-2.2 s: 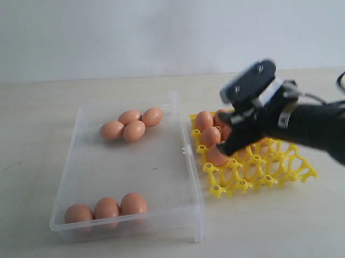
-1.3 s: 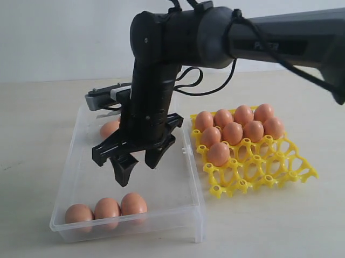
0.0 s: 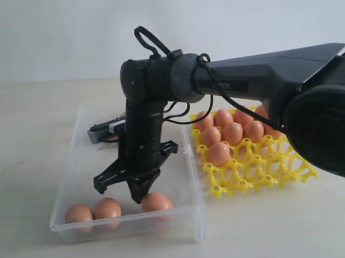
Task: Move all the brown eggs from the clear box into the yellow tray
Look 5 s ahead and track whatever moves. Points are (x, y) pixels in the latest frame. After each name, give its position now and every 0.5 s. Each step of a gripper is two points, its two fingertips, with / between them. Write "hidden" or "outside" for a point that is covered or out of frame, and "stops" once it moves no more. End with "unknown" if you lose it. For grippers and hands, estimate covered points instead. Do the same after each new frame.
brown egg: (157, 206) (158, 197) (153, 193) (154, 176) (153, 169) (137, 164) hidden hidden (91, 144) hidden (89, 145)
brown egg: (108, 212) (108, 212) (108, 212) (108, 212) (108, 212) (108, 212) (108, 212) (108, 212) (109, 212) (115, 209) (119, 204)
robot's right gripper: (138, 200)/(139, 200) (151, 181)/(182, 163) (143, 190)/(174, 168) (140, 187)/(167, 161) (146, 168)/(176, 149) (130, 166)/(165, 156) (118, 166)/(153, 157) (90, 193)/(126, 177) (90, 207)/(126, 189) (98, 217)/(123, 204) (117, 136)/(141, 125)

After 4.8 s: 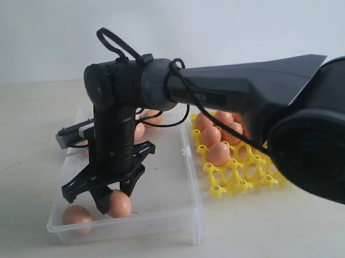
brown egg: (119, 204) hidden (246, 113) (241, 137) (239, 142) (238, 148) (237, 149) (237, 149) hidden (237, 149) (237, 149)
brown egg: (77, 219) (77, 219) (77, 219) (77, 219) (77, 219) (77, 219) (77, 219) (78, 219) (81, 221) (87, 165) (205, 93)
robot's right gripper: (102, 209)/(126, 193) (184, 103)/(207, 95) (238, 116)/(262, 111) (226, 140)/(248, 138) (231, 135)/(258, 131) (140, 115)/(140, 115) (73, 203)/(105, 184) (62, 219)/(93, 198) (65, 238)/(94, 215) (73, 192)/(96, 175) (192, 88)/(215, 79)

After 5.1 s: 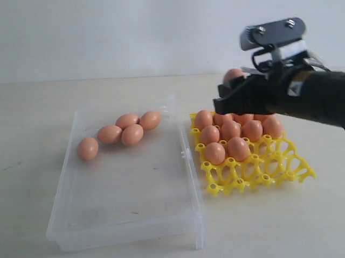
brown egg: (234, 80) (271, 110) (261, 128) (260, 140) (261, 146) stops
brown egg: (132, 134) (132, 134) (132, 134) (132, 134) (132, 134) (132, 134) (132, 135) (134, 130) (134, 101) (186, 70) (277, 104)
robot's right gripper: (216, 91)/(240, 83) (256, 115)/(280, 111) (246, 137)/(268, 133) (250, 122)/(275, 116) (194, 38)/(194, 38) (131, 107)/(158, 116) (128, 125)/(153, 138) (125, 128)/(146, 140) (126, 103)/(146, 112) (178, 64)/(201, 64) (272, 117)/(298, 114)

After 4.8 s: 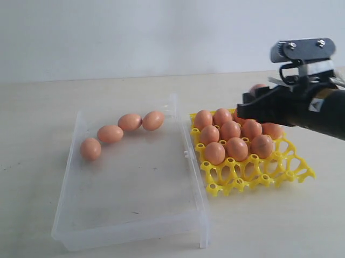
brown egg: (260, 94) (303, 119) (292, 129) (288, 134) (286, 138) (284, 142) (284, 142) hidden hidden hidden (284, 142)
brown egg: (110, 134) (110, 134) (110, 134) (110, 134) (110, 134) (110, 134) (110, 134) hidden hidden hidden (149, 87)
robot's right gripper: (245, 101)/(270, 97) (287, 122)/(313, 121) (279, 134)/(304, 133) (272, 137)/(295, 135) (269, 90)/(275, 88) (147, 91)/(148, 89) (110, 139)/(121, 119) (108, 146)/(115, 119) (108, 147)/(115, 121) (108, 141)/(115, 123) (140, 96)/(157, 79)

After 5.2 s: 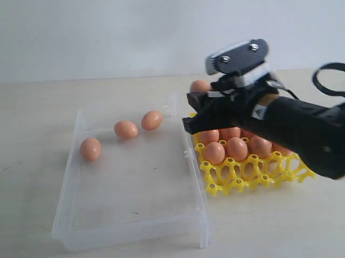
brown egg: (201, 90) (236, 130) (222, 157) (220, 169) (222, 173) stops
brown egg: (126, 130) (121, 134) (111, 145) (111, 145) (111, 145) (111, 145) (111, 145) (111, 145) (111, 145) (111, 145) (115, 138)
robot's right gripper: (186, 100)/(209, 90) (224, 134)/(246, 128) (211, 160)/(230, 156) (209, 166)/(232, 164) (213, 105)/(214, 104) (104, 62)/(104, 62) (119, 48)/(119, 48) (136, 55)/(136, 55) (100, 122)/(128, 114) (99, 140)/(127, 135) (104, 142)/(124, 136)

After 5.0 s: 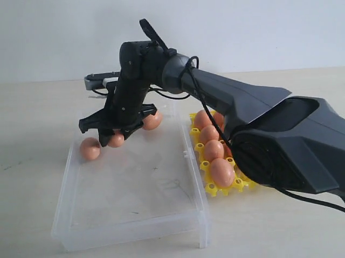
brown egg: (115, 138) (127, 56) hidden (249, 128) hidden hidden hidden (246, 168) stops
robot's right gripper: (104, 142)/(124, 136) (113, 59)/(135, 52) (189, 90)/(212, 80) (240, 136)/(264, 122) (235, 158)/(258, 152) (233, 159)/(257, 156) (234, 146)/(259, 142) (146, 54)/(149, 54) (123, 100)/(153, 109) (137, 101)/(160, 114) (139, 111)/(162, 124)

